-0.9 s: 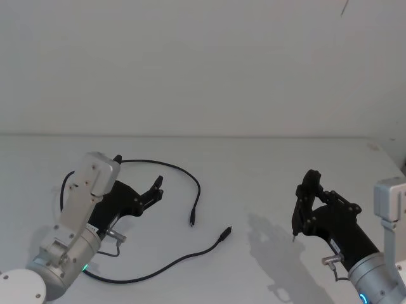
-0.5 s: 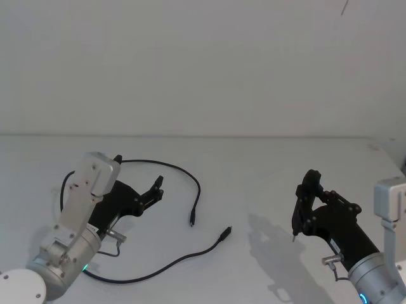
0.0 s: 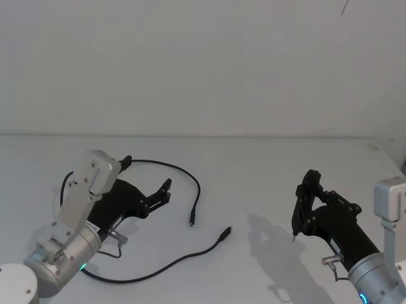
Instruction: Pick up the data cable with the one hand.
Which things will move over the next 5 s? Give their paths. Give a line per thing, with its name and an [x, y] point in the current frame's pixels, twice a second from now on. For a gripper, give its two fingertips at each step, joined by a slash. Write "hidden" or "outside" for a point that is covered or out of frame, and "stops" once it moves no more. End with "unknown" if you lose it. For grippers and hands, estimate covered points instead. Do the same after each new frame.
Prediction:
black data cable: [133, 219] [133, 219] [133, 219] [133, 219] [133, 219] [135, 219] [132, 212] [125, 205] [121, 202] stops
black electric screwdriver: [304, 202] [304, 202] [304, 202] [304, 202] [304, 202] [304, 201] [304, 200] [304, 198] [286, 176] [261, 155] [243, 149]
robot's left gripper: [132, 156]/[170, 179] [148, 173]/[182, 201] [162, 218]/[186, 252] [167, 249]/[186, 285] [178, 249]/[194, 276] [192, 253]/[198, 263] [190, 243]/[192, 246] [173, 226]/[175, 229] [165, 220]/[166, 222] [162, 218]/[164, 220] [162, 218]/[163, 220]
robot's right gripper: [301, 188]/[313, 185] [301, 188]/[313, 185] [301, 188]/[313, 185] [301, 188]/[313, 185] [301, 188]/[313, 185] [301, 188]/[313, 185] [301, 188]/[313, 185] [301, 188]/[313, 185] [288, 166]/[300, 163] [254, 138]/[266, 135] [241, 136]/[253, 133]

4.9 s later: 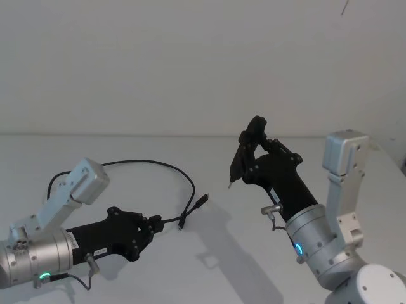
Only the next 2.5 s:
black electric screwdriver: [246, 148] [231, 154] [222, 158] stops
robot's right gripper: [243, 135]/[255, 133] [227, 141]/[239, 138] [219, 145]/[230, 142] [222, 148]/[233, 145] [222, 146]/[233, 143] [221, 143]/[232, 141]

